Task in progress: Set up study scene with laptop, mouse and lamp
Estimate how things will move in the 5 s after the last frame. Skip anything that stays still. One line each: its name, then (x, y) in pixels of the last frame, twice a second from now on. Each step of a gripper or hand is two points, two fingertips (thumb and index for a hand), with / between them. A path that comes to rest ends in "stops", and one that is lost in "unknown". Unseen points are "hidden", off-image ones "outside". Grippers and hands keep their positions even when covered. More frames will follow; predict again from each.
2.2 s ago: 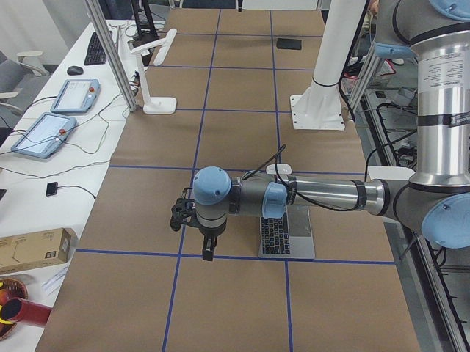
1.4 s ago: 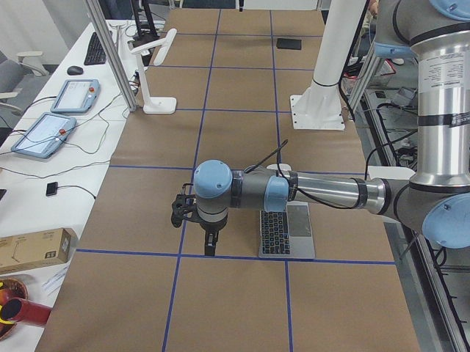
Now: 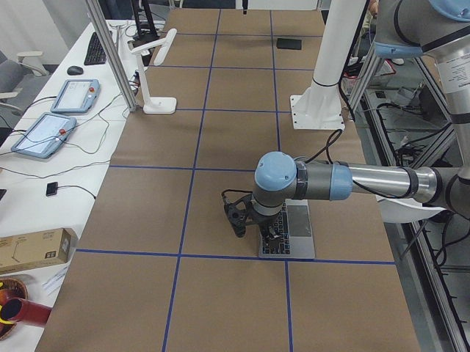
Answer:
robot's left gripper: (265, 244)/(252, 219) (268, 234)/(249, 213) (271, 224)/(247, 207) (272, 224)/(248, 209) (272, 223)/(246, 210) (269, 220)/(243, 208) (269, 214)/(242, 205) (267, 206)/(241, 198) (265, 201)/(240, 194) (263, 197)/(238, 191) (262, 196)/(238, 191)
robot's right gripper: (245, 13)/(245, 6) (250, 14)/(249, 8) (251, 15)/(250, 8) (252, 15)/(250, 9) (253, 15)/(251, 9) stops

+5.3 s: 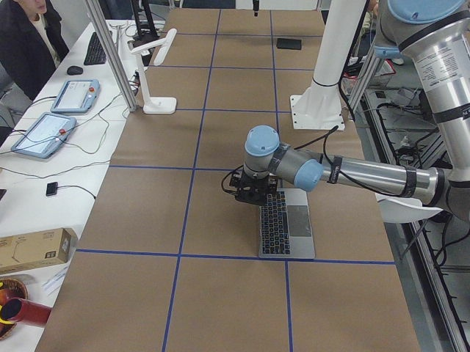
hand on the left: outside outside outside outside outside (46, 59)/(51, 64) (59, 62)/(64, 67) (72, 66)/(78, 70) (76, 67)/(82, 70) stops
hand on the right: outside outside outside outside outside (51, 69)/(51, 76) (56, 48)/(57, 48) (62, 25)/(63, 19) (74, 27)/(77, 20) (89, 38)/(94, 33) (93, 41)/(99, 37)
robot's left gripper: (264, 196)/(239, 190) (266, 198)/(242, 193) (267, 197)/(243, 193) (268, 197)/(244, 192) (267, 199)/(244, 195) (267, 202)/(245, 198) (267, 203)/(245, 200) (267, 201)/(248, 199) (261, 201)/(254, 201) (258, 200)/(256, 200) (258, 197)/(256, 197)

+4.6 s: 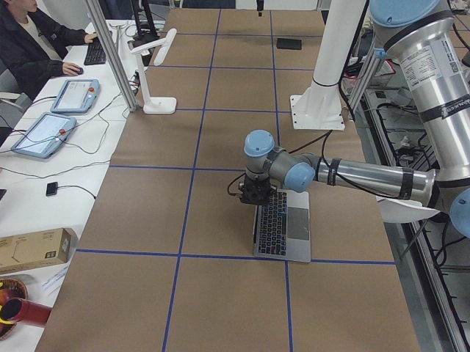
grey open laptop: (282, 224) (283, 220) (284, 215) (285, 213) (286, 210) (286, 206) (282, 197) (279, 186) (275, 174) (271, 163) (268, 153)
hand on the right: (93, 41)/(98, 36) (93, 41)/(99, 37) (92, 43)/(99, 39) (89, 47)/(98, 43) (87, 51)/(96, 47) (85, 54)/(96, 50) (85, 54)/(96, 50) (85, 54)/(96, 50) (85, 54)/(95, 50) (85, 54)/(95, 51) (78, 53)/(86, 50)
robot's left gripper: (258, 200)/(256, 200) (258, 196)/(257, 196) (262, 186)/(261, 186) (266, 183)/(265, 182) (268, 176)/(267, 176) (266, 172)/(265, 171) (263, 163)/(262, 163) (259, 150)/(258, 150) (256, 139)/(255, 139) (255, 127)/(253, 127) (253, 120)/(252, 119)

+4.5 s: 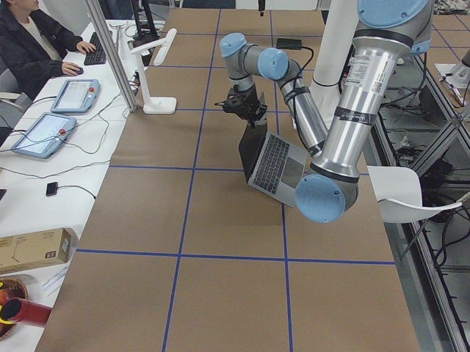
grey open laptop: (271, 163) (268, 154) (264, 145) (262, 135) (259, 127) (255, 120) (250, 115) (245, 113) (241, 111) (234, 111) (228, 111)
hand on the left: (76, 67)/(82, 70) (77, 66)/(83, 70) (77, 66)/(83, 70) (77, 66)/(83, 70) (72, 67)/(78, 70) (58, 68)/(61, 72) outside outside outside outside outside
hand on the right: (85, 54)/(95, 51) (79, 53)/(86, 50) (72, 52)/(77, 50) outside outside outside outside outside outside outside outside
robot's left gripper: (255, 128)/(253, 127) (253, 120)/(252, 120) (250, 112)/(249, 112) (250, 106)/(249, 106) (249, 99)/(248, 99) (244, 93)/(243, 93) (236, 90)/(235, 90) (230, 86)/(229, 86) (224, 87)/(223, 87) (217, 87)/(216, 87) (211, 86)/(210, 86)

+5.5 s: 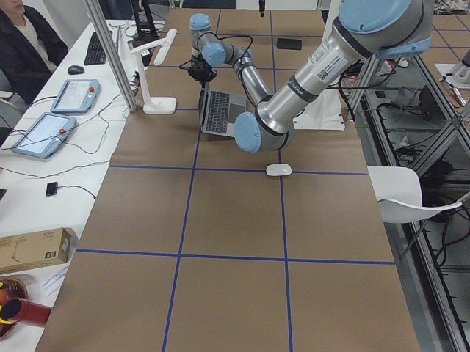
grey open laptop: (222, 111) (217, 112) (213, 113) (209, 114) (207, 114) (205, 114) stops
robot's left gripper: (205, 87)/(204, 87) (201, 87)/(200, 87) (195, 90)/(194, 90) (191, 92)/(190, 92) (189, 93)/(188, 93) (188, 94)/(186, 94) (188, 93)/(187, 92) (190, 91)/(186, 90) (194, 91)/(183, 88) (202, 88)/(184, 83) (210, 89)/(193, 83)

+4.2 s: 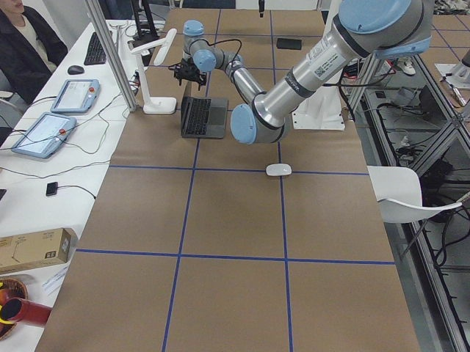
robot's left gripper: (199, 90)/(182, 86) (204, 87)/(187, 81) (216, 93)/(199, 85) (225, 103)/(209, 92) (232, 115)/(219, 103) (239, 130)/(229, 116) (243, 146)/(237, 130) (241, 157)/(238, 140) (238, 161)/(237, 144) (237, 173)/(238, 155) (239, 178)/(239, 159)

